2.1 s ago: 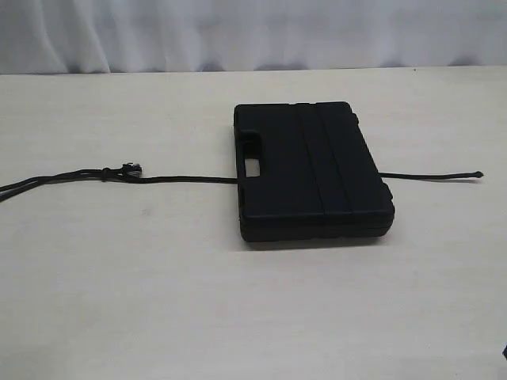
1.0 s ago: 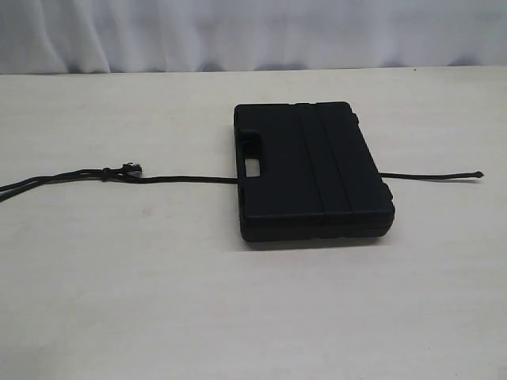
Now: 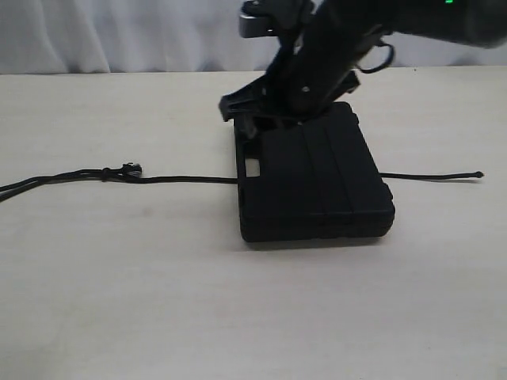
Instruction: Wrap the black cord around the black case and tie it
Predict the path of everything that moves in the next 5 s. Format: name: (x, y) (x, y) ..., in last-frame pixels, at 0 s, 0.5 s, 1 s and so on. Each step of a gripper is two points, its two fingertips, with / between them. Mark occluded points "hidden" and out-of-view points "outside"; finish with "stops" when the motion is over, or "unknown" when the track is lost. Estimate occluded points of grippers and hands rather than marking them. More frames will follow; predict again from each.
black plastic case: (311, 171) (311, 171) (311, 171) (312, 170) (317, 164) (324, 147) (304, 140) (282, 136) (265, 138) (273, 141) (281, 144)
black cord: (203, 179) (203, 179) (203, 179) (203, 179) (201, 180) (192, 184) (179, 189) (173, 191) (174, 191) (178, 192) (183, 193)
robot's right gripper: (253, 132)/(290, 124) (208, 159)/(240, 150) (224, 163)/(255, 153) (219, 172)/(249, 163) (239, 169)/(249, 166) (262, 111)/(278, 105) (286, 63)/(303, 60) (248, 52)/(265, 50) (246, 54)/(264, 53) (258, 56)/(277, 54) (261, 63)/(280, 61)

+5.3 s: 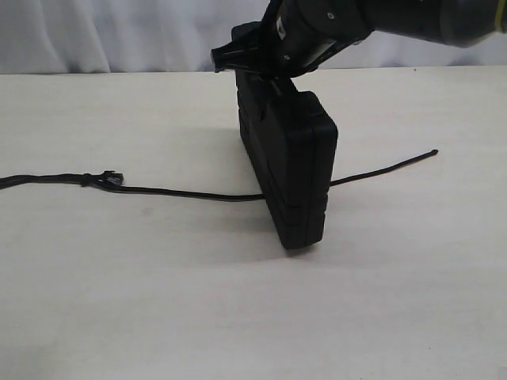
black plastic case: (286, 146) (298, 146) (310, 143) (310, 144) (302, 145) (294, 147) stops
robot's left gripper: outside outside outside outside outside outside outside outside outside (49, 106)/(49, 106) (81, 173)/(88, 196)
robot's right gripper: (265, 66)/(284, 63) (274, 71)/(292, 66) (306, 75)/(324, 71) (297, 77)/(314, 72) (277, 77)/(294, 75) (272, 73)/(290, 75) stops

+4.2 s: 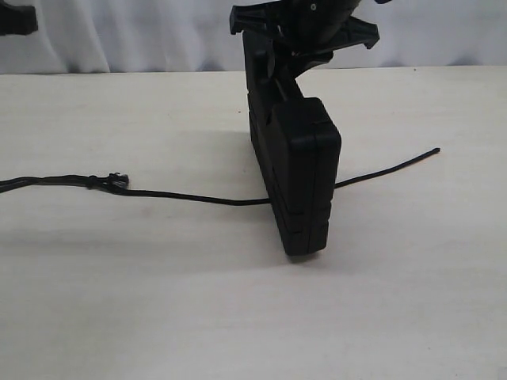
black cord: (190, 196) (191, 199) (192, 202) (199, 201) (209, 200) (211, 204) (211, 205) (213, 206) (229, 204) (224, 208) (223, 208)
robot's left gripper: outside (70, 162)/(70, 162) (84, 178)/(87, 207) (130, 193)/(131, 194) (157, 225)/(184, 211) (108, 169)/(129, 164) (140, 198)/(157, 223) (138, 194)/(139, 194) (146, 195)/(155, 190) (126, 205)/(152, 201) (113, 201)/(135, 219)

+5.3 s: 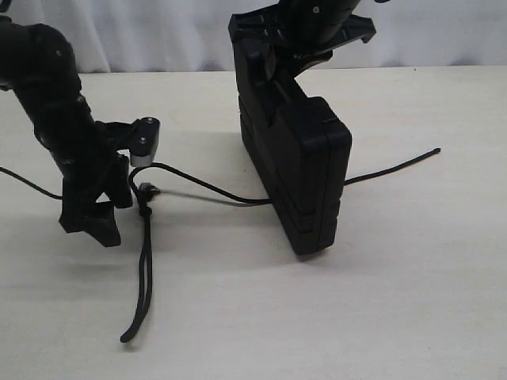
black cord: (223, 208) (223, 208) (223, 210) (236, 208) (242, 189) (248, 169) (253, 150) (257, 139) (287, 150) (287, 150) (293, 150)
robot's left gripper: (128, 210)/(115, 244) (144, 193)/(112, 225) (157, 197)/(139, 221) (151, 222)/(147, 229) (164, 170)/(166, 178) (142, 142)/(147, 146) (148, 119)/(153, 125) (160, 97)/(165, 103) (216, 118)/(219, 127) (216, 123)/(217, 132) (221, 106)/(223, 116)

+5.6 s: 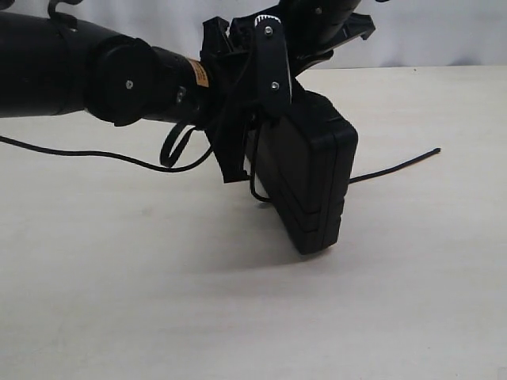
black cord: (301, 150) (283, 161) (247, 187) (253, 196) (253, 195) (255, 163) (264, 153) (260, 142) (265, 140) (272, 143) (273, 138)
robot's left gripper: (270, 106)/(271, 116) (271, 98)/(275, 127) (242, 89)/(247, 141) (168, 175)/(160, 216) (164, 196)/(161, 207) (151, 150)/(153, 158) (166, 146)/(168, 153) (179, 123)/(181, 131) (166, 110)/(168, 119) (194, 116)/(194, 126) (191, 98)/(192, 108)

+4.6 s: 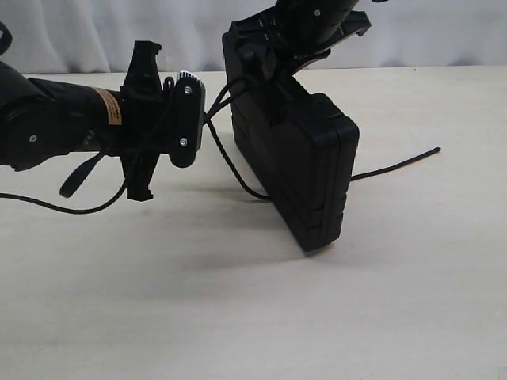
black cord: (274, 144) (271, 136) (262, 133) (245, 141) (239, 173) (243, 190) (244, 194) (242, 189) (242, 177) (244, 179) (242, 191)
robot's left gripper: (189, 122)/(189, 132) (177, 95)/(178, 105) (161, 66)/(167, 75) (123, 99)/(130, 106) (144, 189)/(155, 201) (124, 159)/(152, 186) (186, 147)/(210, 172) (179, 180)/(186, 190) (185, 138)/(185, 138) (185, 117)/(185, 117) (198, 180)/(205, 198)

